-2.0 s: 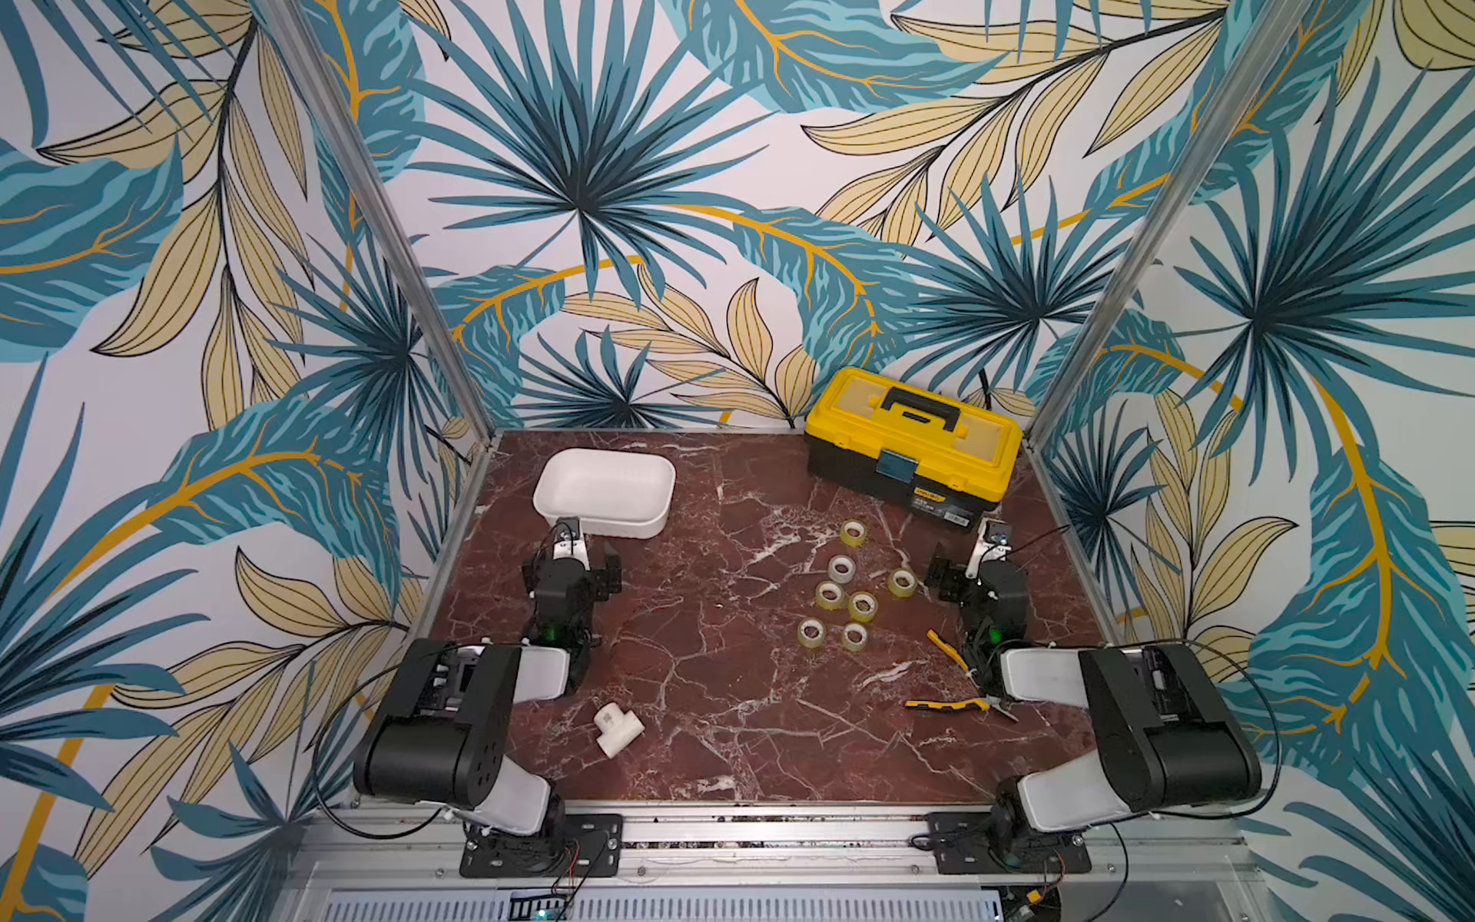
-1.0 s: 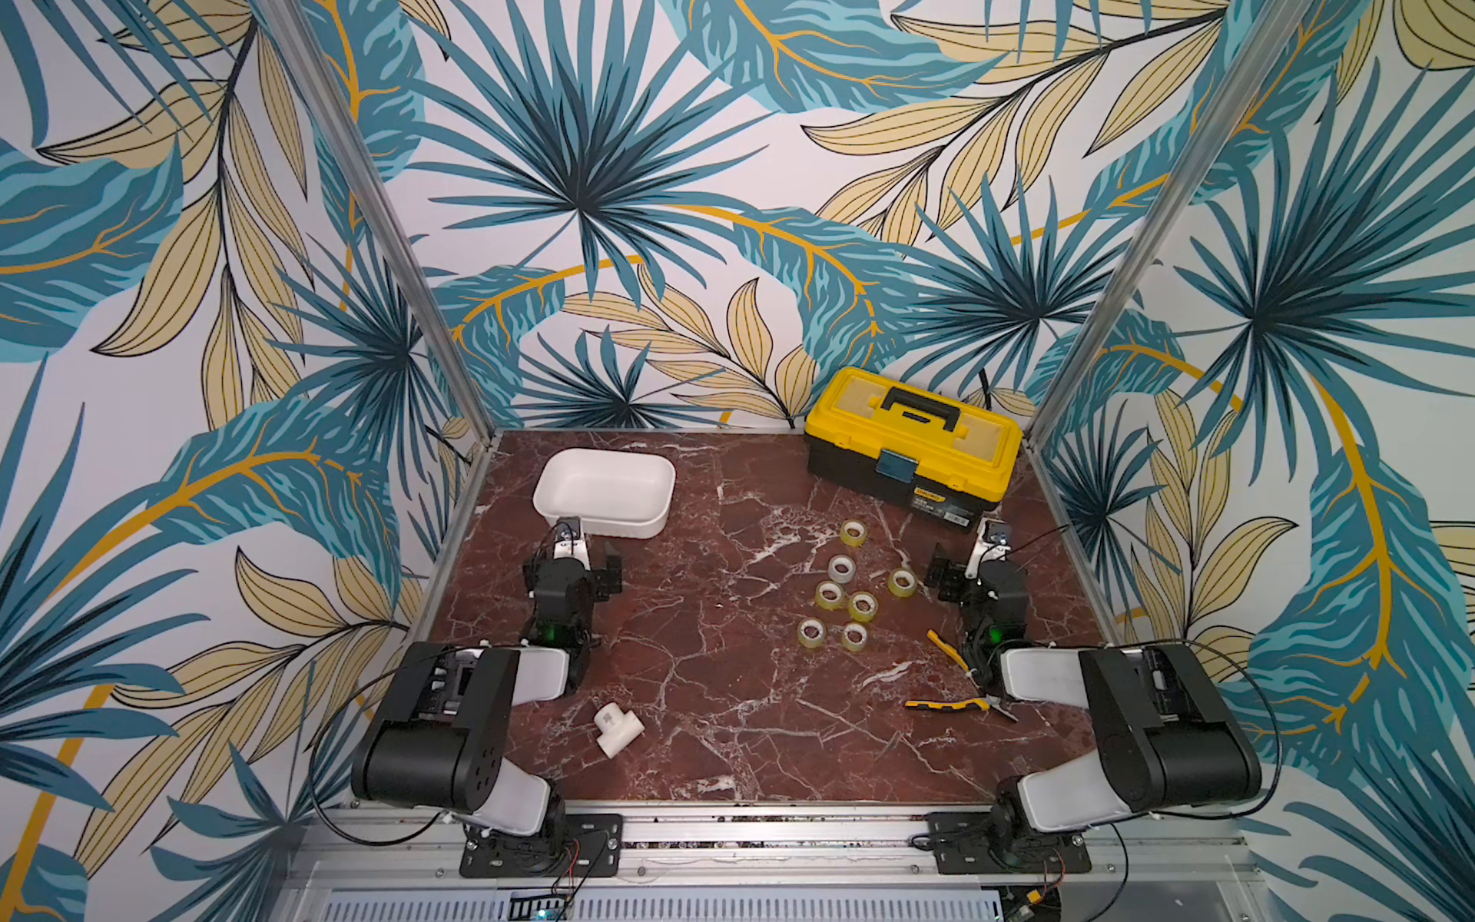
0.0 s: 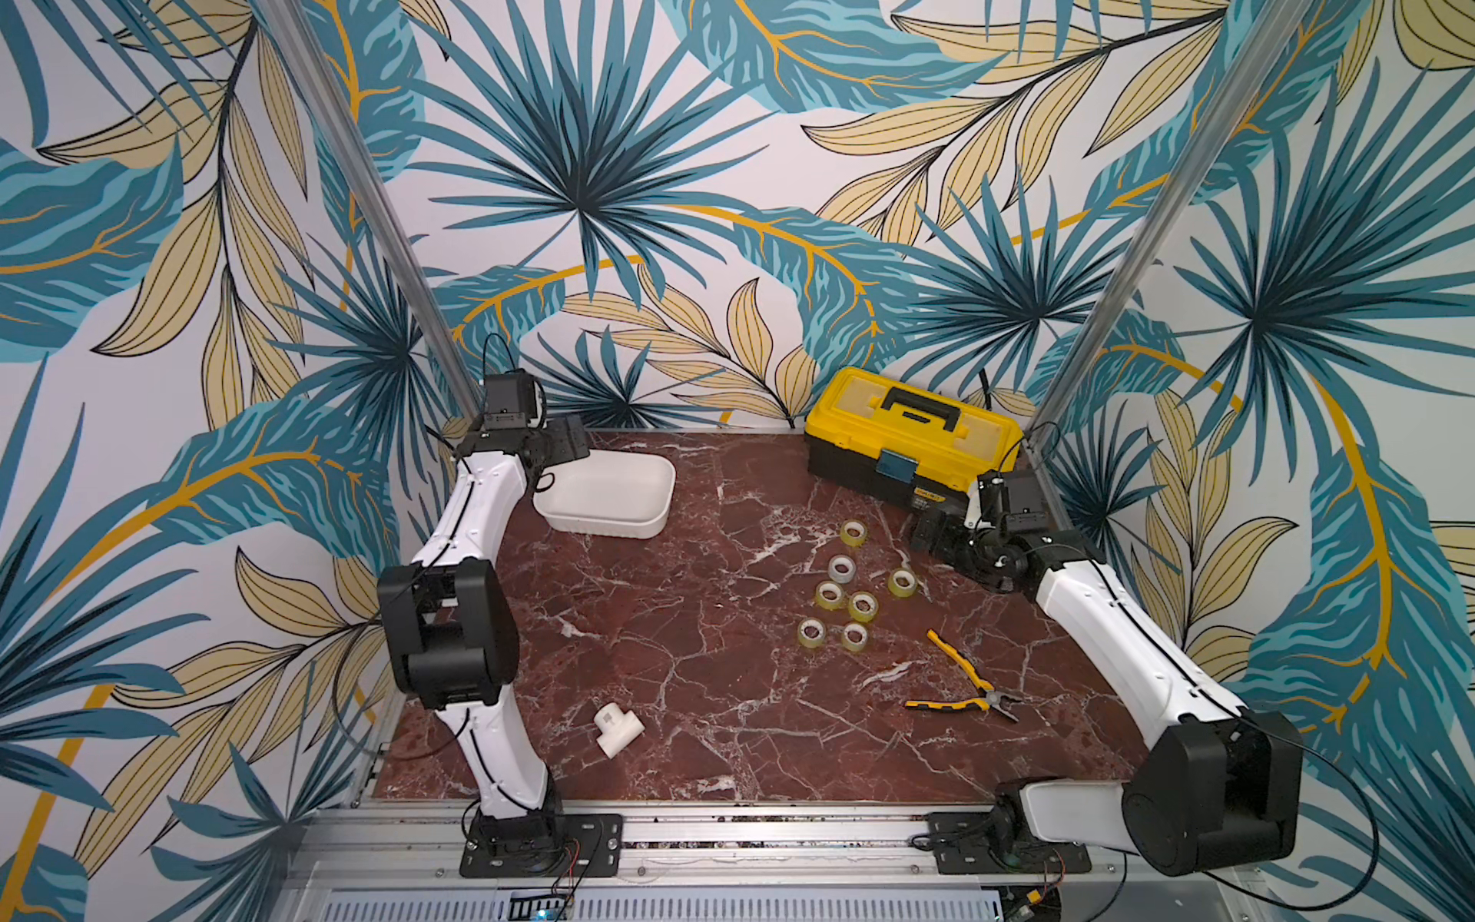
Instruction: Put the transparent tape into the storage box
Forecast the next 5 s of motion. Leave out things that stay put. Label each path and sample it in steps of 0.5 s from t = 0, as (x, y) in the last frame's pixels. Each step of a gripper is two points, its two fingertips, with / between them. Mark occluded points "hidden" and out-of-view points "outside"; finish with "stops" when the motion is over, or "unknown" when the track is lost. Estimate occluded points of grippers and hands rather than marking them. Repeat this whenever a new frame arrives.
white storage box: (604, 493) (604, 493) (613, 493) (702, 509) (714, 575) (729, 583) stops
left gripper: (555, 426)/(583, 445) (553, 466)/(574, 486) (551, 489)/(562, 500) (627, 526)/(638, 535) (647, 593)/(657, 601) (664, 597)/(675, 604) (667, 597)/(678, 604) (667, 596)/(680, 604) (665, 584)/(681, 595) (662, 564)/(684, 580) (659, 549)/(687, 567)
right gripper: (917, 528)/(954, 560) (897, 539)/(926, 572) (878, 519)/(906, 546) (868, 532)/(890, 558) (873, 549)/(891, 577) (876, 558)/(892, 586) (871, 559)/(889, 587) (869, 560)/(887, 588) (877, 562)/(896, 589) (892, 565)/(912, 592) (902, 567)/(922, 595)

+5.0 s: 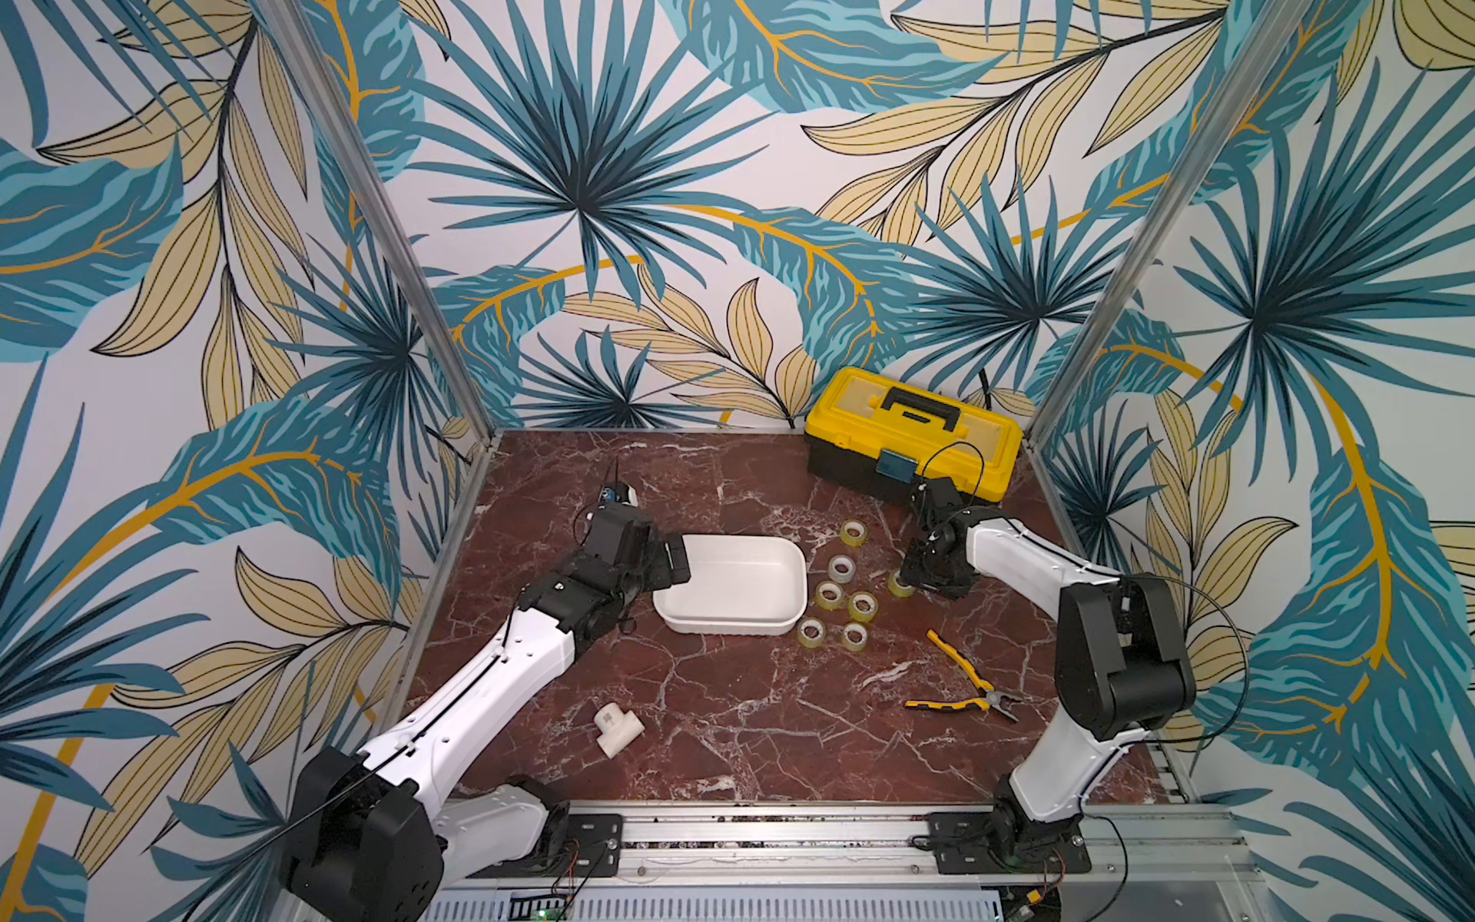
yellowish tape roll: (901, 583) (901, 583) (901, 583) (901, 583) hidden (763, 558) (767, 574) (767, 577) (767, 581) (762, 591) (752, 585)
left gripper: (659, 549)/(687, 567) (648, 551)/(673, 567) (654, 562)/(680, 576) (655, 579)/(678, 590) (659, 588)/(680, 595) (664, 595)/(678, 602) (668, 606)/(680, 613) stops
right gripper: (901, 567)/(922, 595) (892, 569)/(917, 595) (890, 574)/(913, 595) (888, 573)/(907, 589) (834, 526)/(855, 539) (754, 551)/(775, 567) (756, 567)/(779, 579) (753, 569)/(779, 579) (752, 566)/(783, 575) (763, 549)/(796, 558) (798, 542)/(831, 551)

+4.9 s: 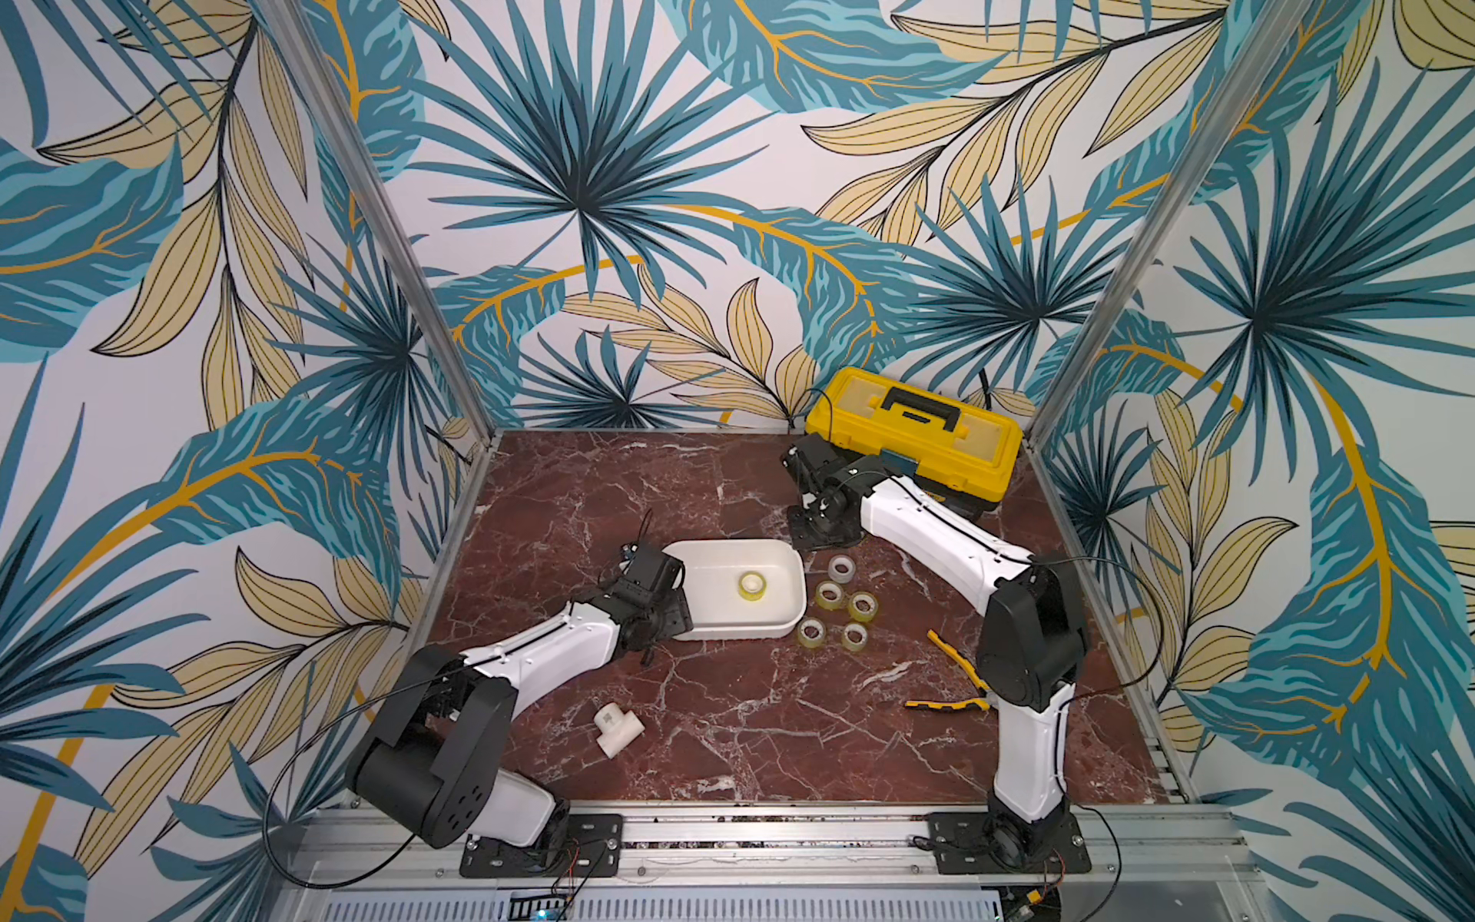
clear tape roll: (841, 569) (841, 569) (841, 569) (841, 569) hidden hidden hidden (726, 592) stops
left gripper: (673, 613)/(689, 620) (671, 603)/(694, 610) (671, 594)/(698, 603) (671, 592)/(698, 602) (665, 585)/(693, 596) stops
right gripper: (793, 539)/(825, 549) (821, 551)/(853, 562) (830, 559)/(859, 570) (832, 562)/(854, 573) (823, 531)/(843, 544) (743, 544)/(763, 556) (716, 573)/(737, 583) (714, 588)/(740, 599) (714, 579)/(743, 588) (713, 576)/(744, 585) (773, 530)/(806, 540)

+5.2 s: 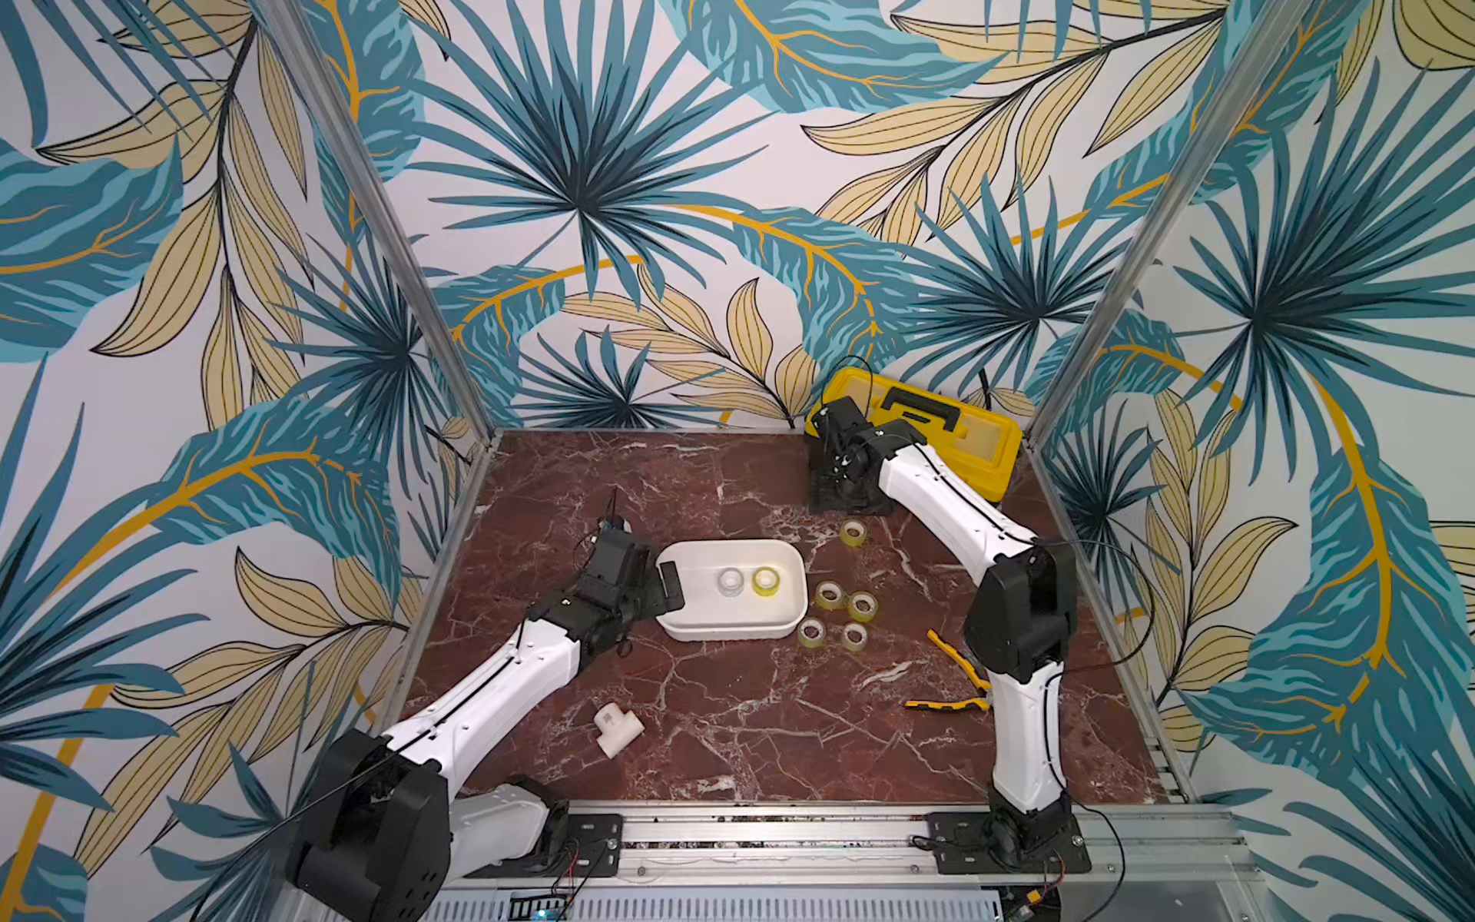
yellowish tape roll: (853, 535) (853, 535) (853, 535) (852, 535) (849, 535) (774, 524) (707, 550) (699, 574) stops
right gripper: (811, 500)/(846, 512) (832, 519)/(867, 528) (834, 526)/(866, 535) (837, 530)/(862, 542) (837, 530)/(860, 542) (764, 517)/(786, 529) (700, 543)/(720, 556) (689, 568)/(710, 579) (691, 571)/(718, 582) (690, 557)/(720, 567) (701, 547)/(733, 553)

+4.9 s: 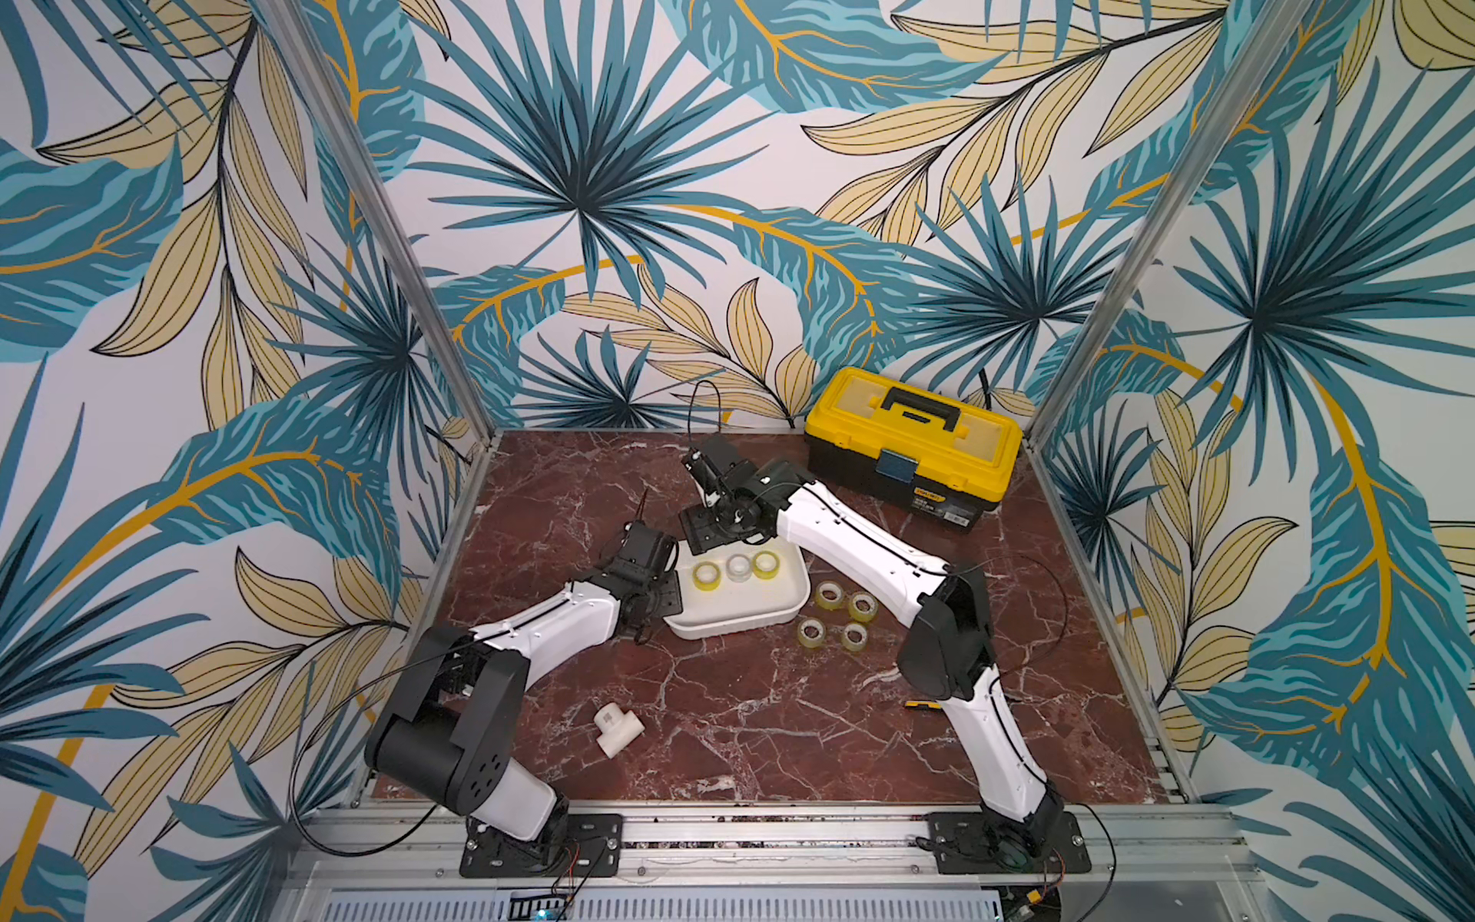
yellowish tape roll: (862, 606) (862, 606) (862, 606) (862, 606) (862, 606) (862, 606) (862, 606) (869, 562) hidden hidden (689, 572)
left gripper: (664, 597)/(680, 604) (664, 574)/(685, 579) (666, 560)/(689, 562) (671, 553)/(694, 553) (659, 565)/(682, 569) (661, 565)/(684, 569) (661, 567)/(685, 571) (656, 558)/(682, 565) (648, 556)/(675, 565) stops
right gripper: (689, 542)/(721, 549) (733, 562)/(765, 567) (761, 560)/(793, 565) (814, 576)/(848, 583) (846, 595)/(878, 606) (850, 597)/(878, 610) (852, 599)/(874, 613) (851, 553)/(874, 567) (763, 518)/(786, 530) (706, 550)/(729, 561) (680, 567)/(701, 581)

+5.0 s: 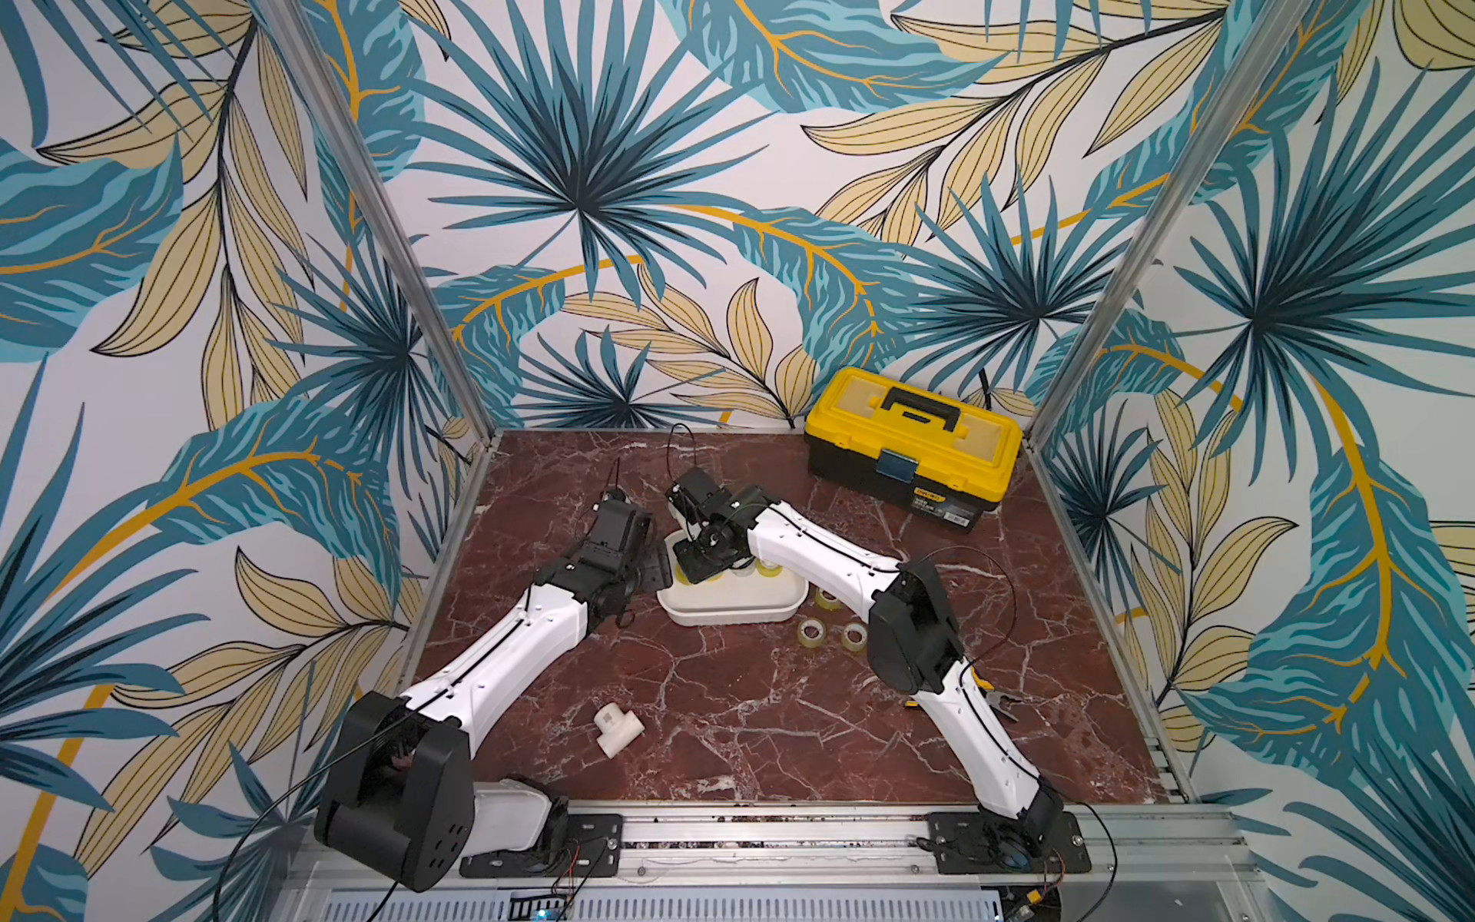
left gripper: (645, 565)/(671, 576) (645, 565)/(671, 576) (647, 566)/(672, 578) (650, 567)/(676, 579) (652, 567)/(678, 579) (653, 567)/(679, 579) (665, 568)/(689, 580) (678, 571)/(700, 582) stops
right gripper: (680, 567)/(701, 581) (678, 572)/(701, 584) (678, 574)/(701, 585) (677, 574)/(701, 585) (675, 571)/(703, 580) (683, 561)/(715, 569) (757, 557)/(789, 565) (827, 594)/(859, 605) (846, 623)/(876, 634) (846, 625)/(869, 638) (837, 571)/(860, 583)

